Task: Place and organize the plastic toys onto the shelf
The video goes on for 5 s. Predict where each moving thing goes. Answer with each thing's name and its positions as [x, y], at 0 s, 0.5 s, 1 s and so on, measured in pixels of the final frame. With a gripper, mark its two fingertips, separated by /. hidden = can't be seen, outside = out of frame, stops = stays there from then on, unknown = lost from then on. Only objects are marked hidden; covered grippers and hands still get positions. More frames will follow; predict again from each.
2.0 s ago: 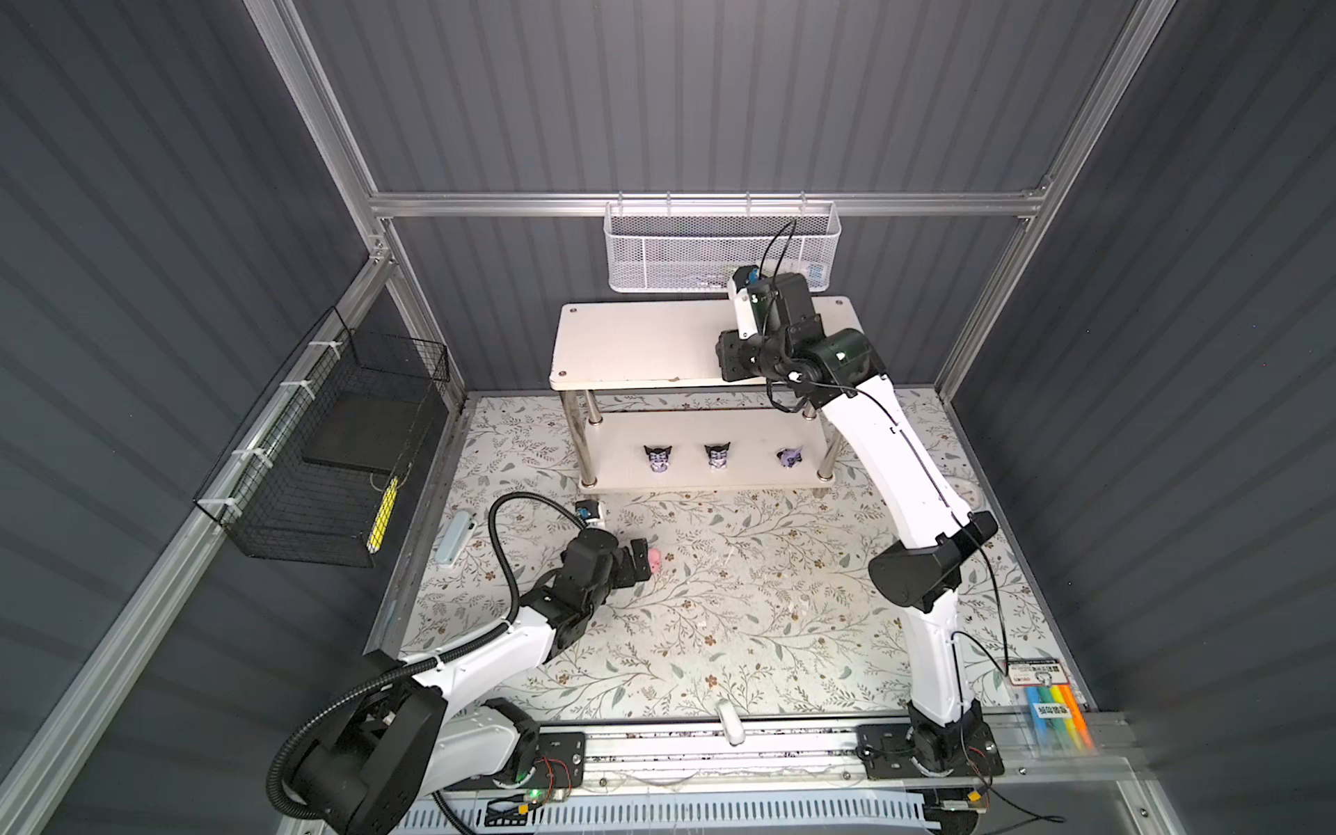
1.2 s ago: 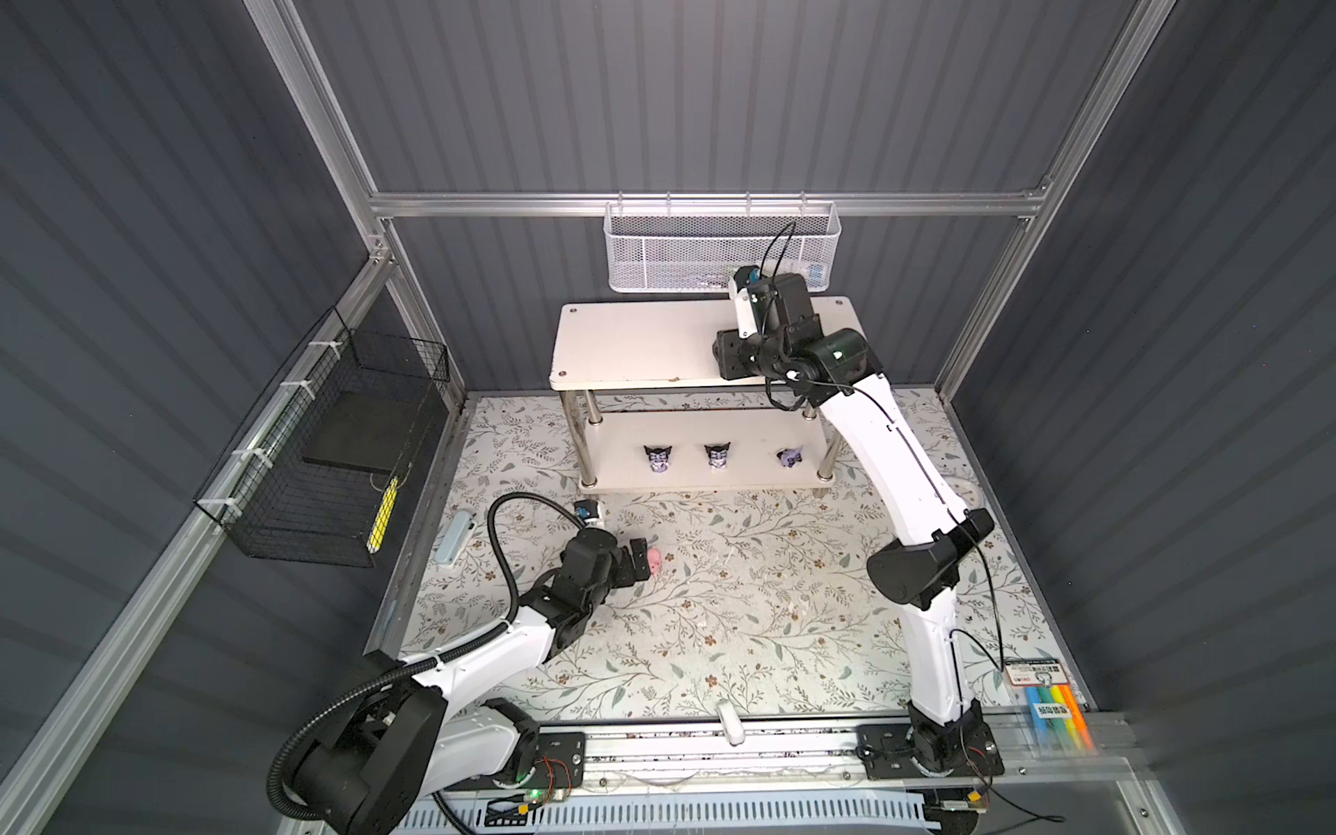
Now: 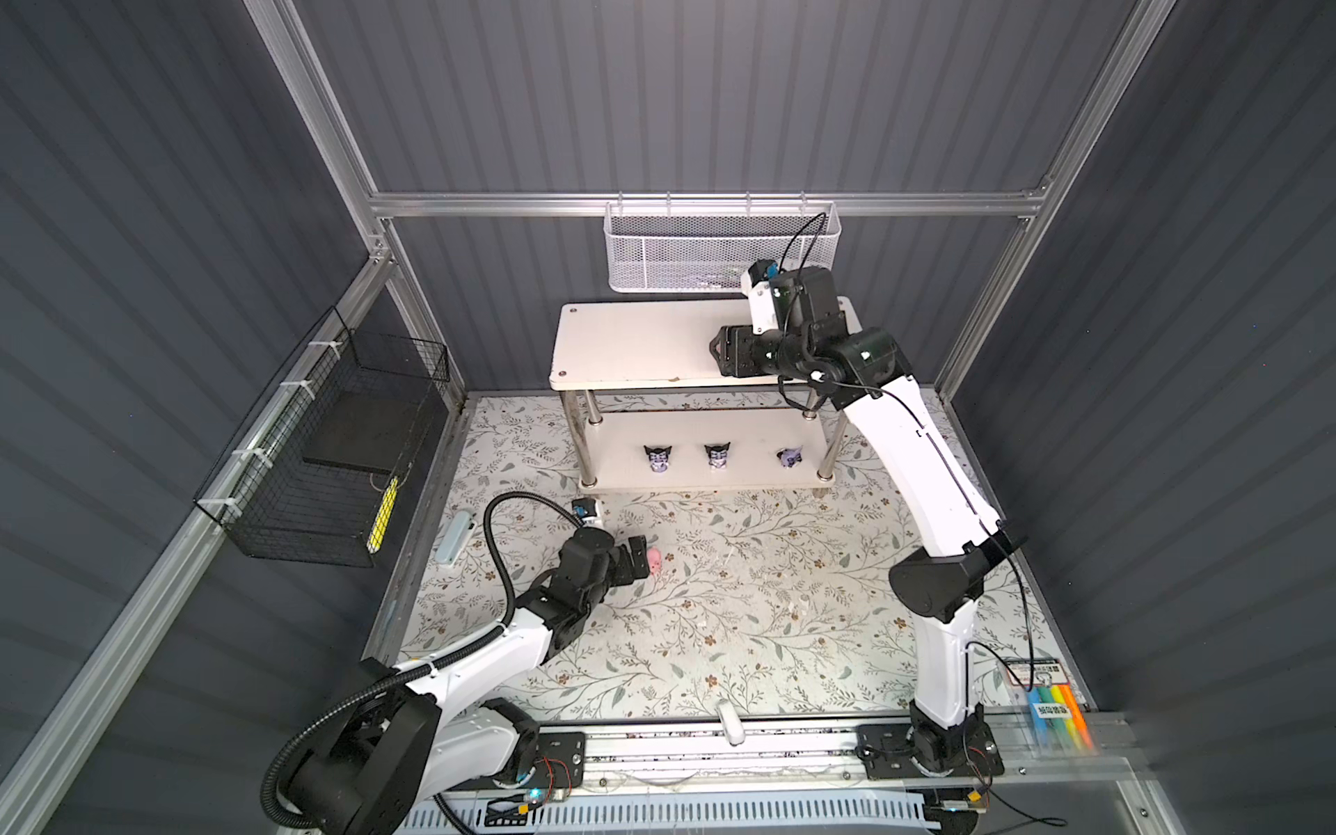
right gripper: [716, 361]/[710, 342] [711, 366]/[704, 347] [707, 368]/[700, 348] [714, 369]/[706, 347] [784, 415]/[759, 371] [821, 529]/[794, 482] [824, 585]/[799, 541] [814, 587]/[789, 545] [807, 585]/[782, 545] stops

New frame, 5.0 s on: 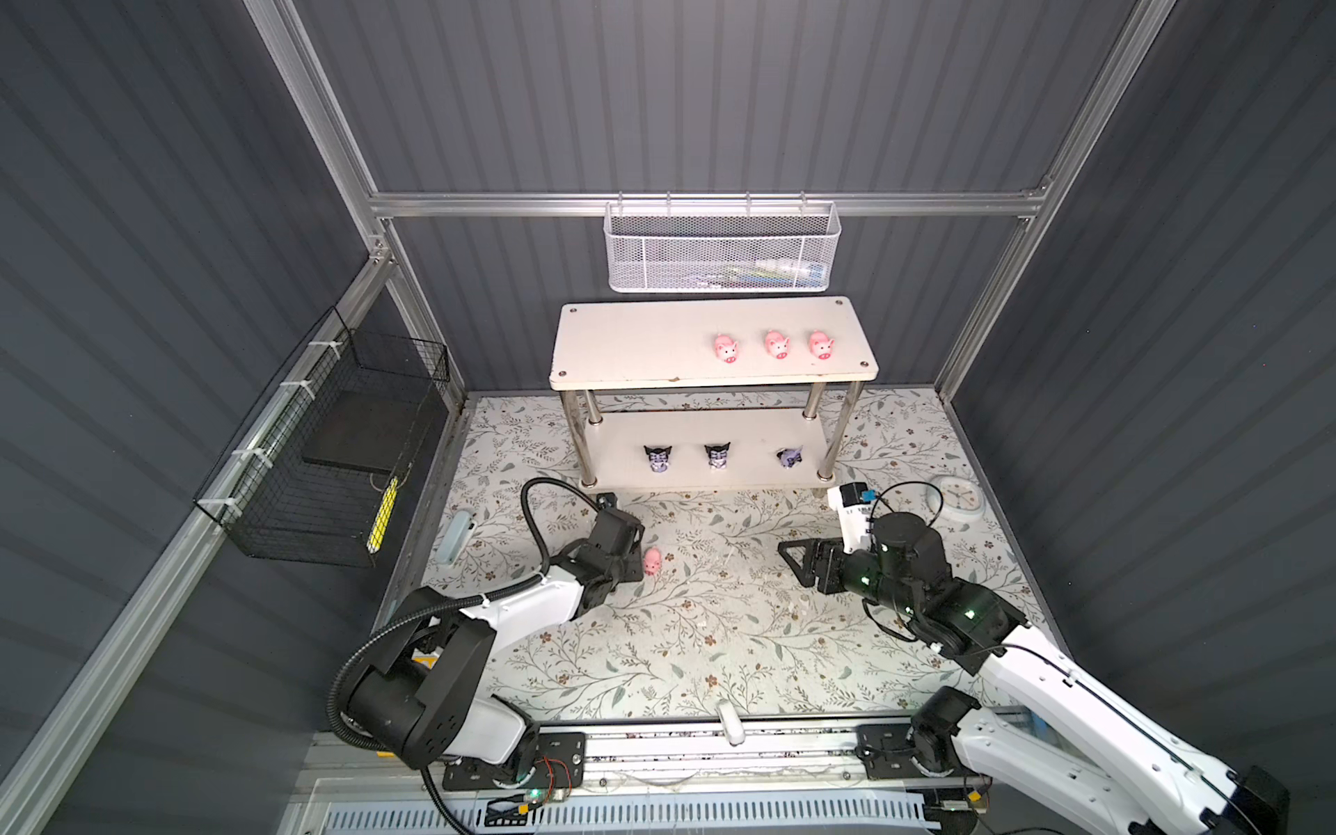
left gripper: [628, 553]/[632, 572] [640, 493]/[642, 512] [654, 415]/[656, 436] [676, 371]/[678, 391] [687, 355]/[689, 376] [683, 347]/[685, 367] [678, 340]/[681, 361] [686, 325]/[688, 361] [668, 327]/[674, 368] [607, 406]/[612, 452] [617, 513]/[623, 549]

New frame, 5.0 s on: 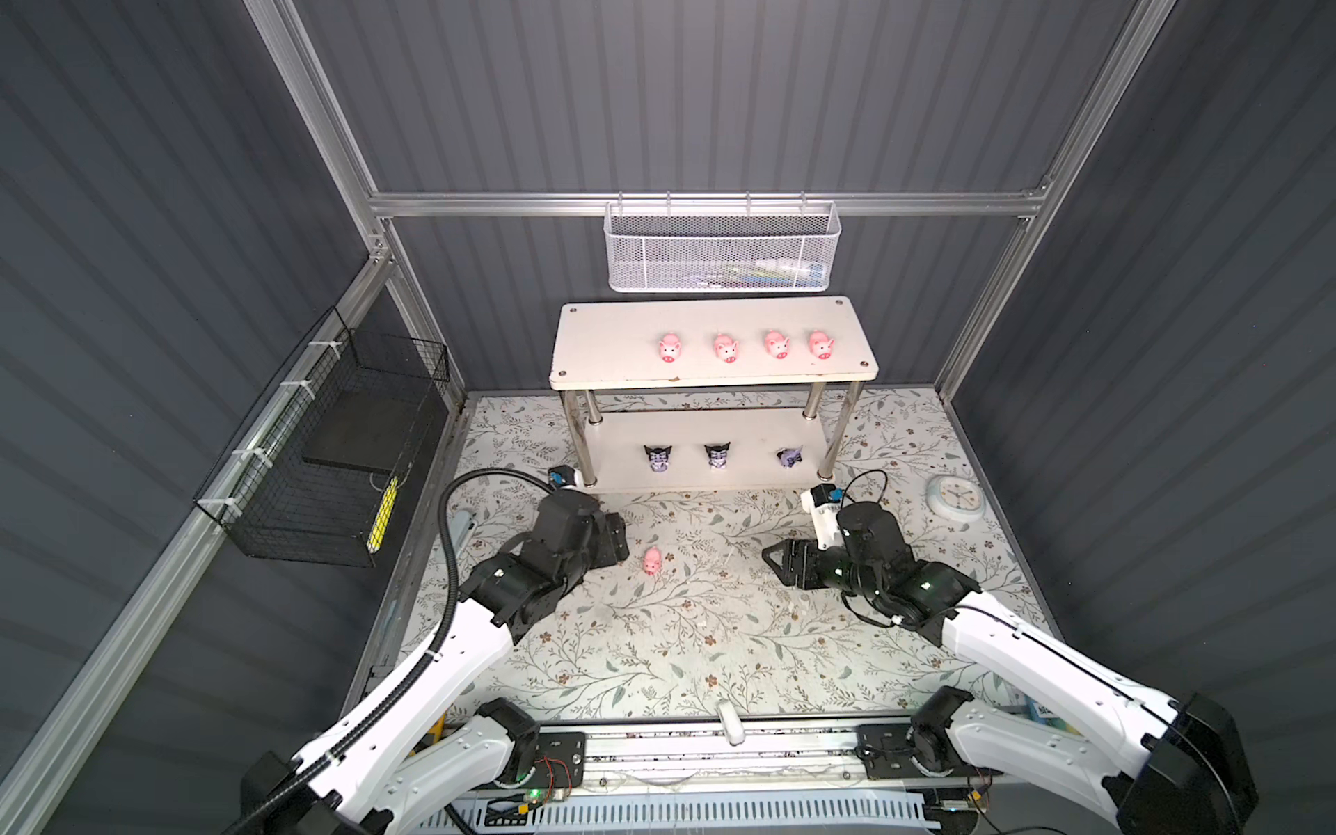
left gripper: [618, 520]/[624, 555] [658, 532]/[662, 568] [661, 546]/[665, 578] [662, 554]/[664, 575] [662, 555]/[664, 574] [662, 554]/[664, 573] [660, 529]/[662, 549] [655, 470]/[656, 490] [650, 411]/[650, 431] [640, 370]/[640, 392] [632, 380]/[632, 406]

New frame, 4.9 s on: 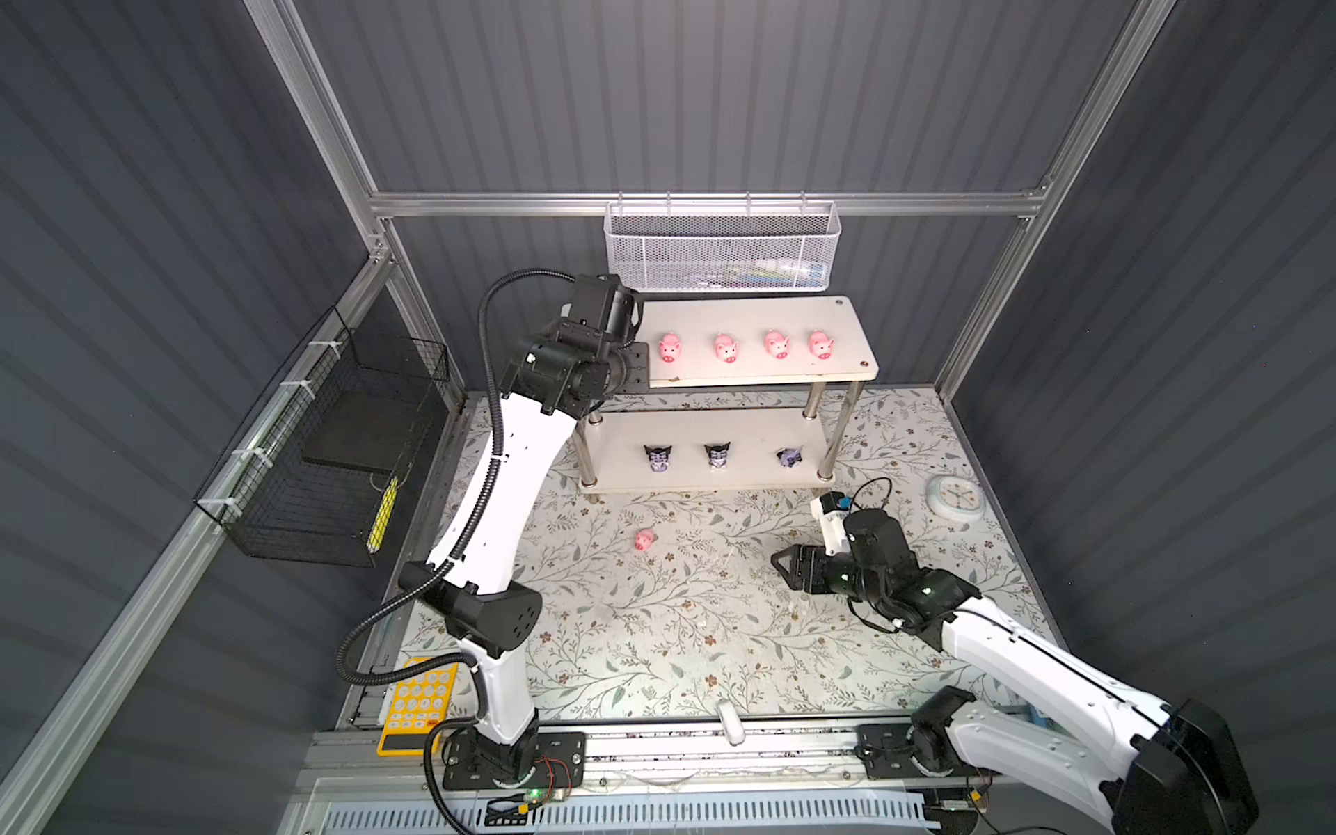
left gripper: [637, 357]/[637, 380] [612, 474]/[611, 510] [632, 532]/[630, 568] [650, 542]/[648, 574] [655, 546]/[651, 576] [652, 547]/[648, 572] [647, 547]/[643, 566] [645, 486]/[640, 507] [646, 428]/[642, 449] [650, 383]/[646, 404] [645, 359]/[641, 380]

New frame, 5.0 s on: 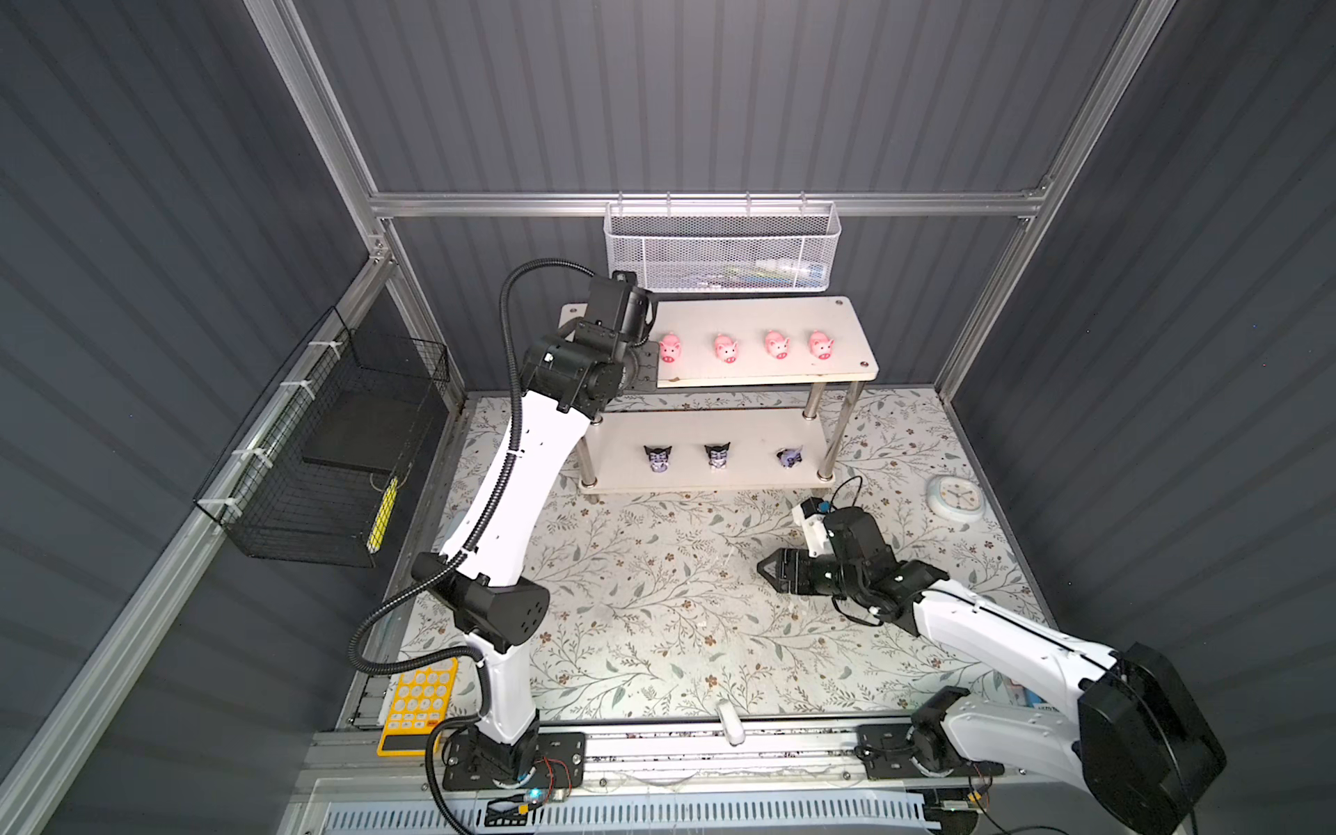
left gripper: [645, 359]/[641, 380] [630, 340]/[626, 361] [626, 340]/[623, 363] [626, 331]/[626, 360] [630, 316]/[633, 354] [584, 374]/[592, 420] [518, 462]/[561, 487] [479, 526]/[564, 515] [494, 524]/[566, 517] stops
right gripper: [777, 591]/[758, 564] [777, 591]/[758, 564] [777, 591]/[758, 564] [777, 591]/[757, 564] [777, 591]/[756, 564] [820, 584]/[805, 549] [869, 567]/[866, 529] [896, 548]/[906, 509] [893, 538]/[906, 500] [887, 531]/[899, 497] [883, 532]/[891, 501]

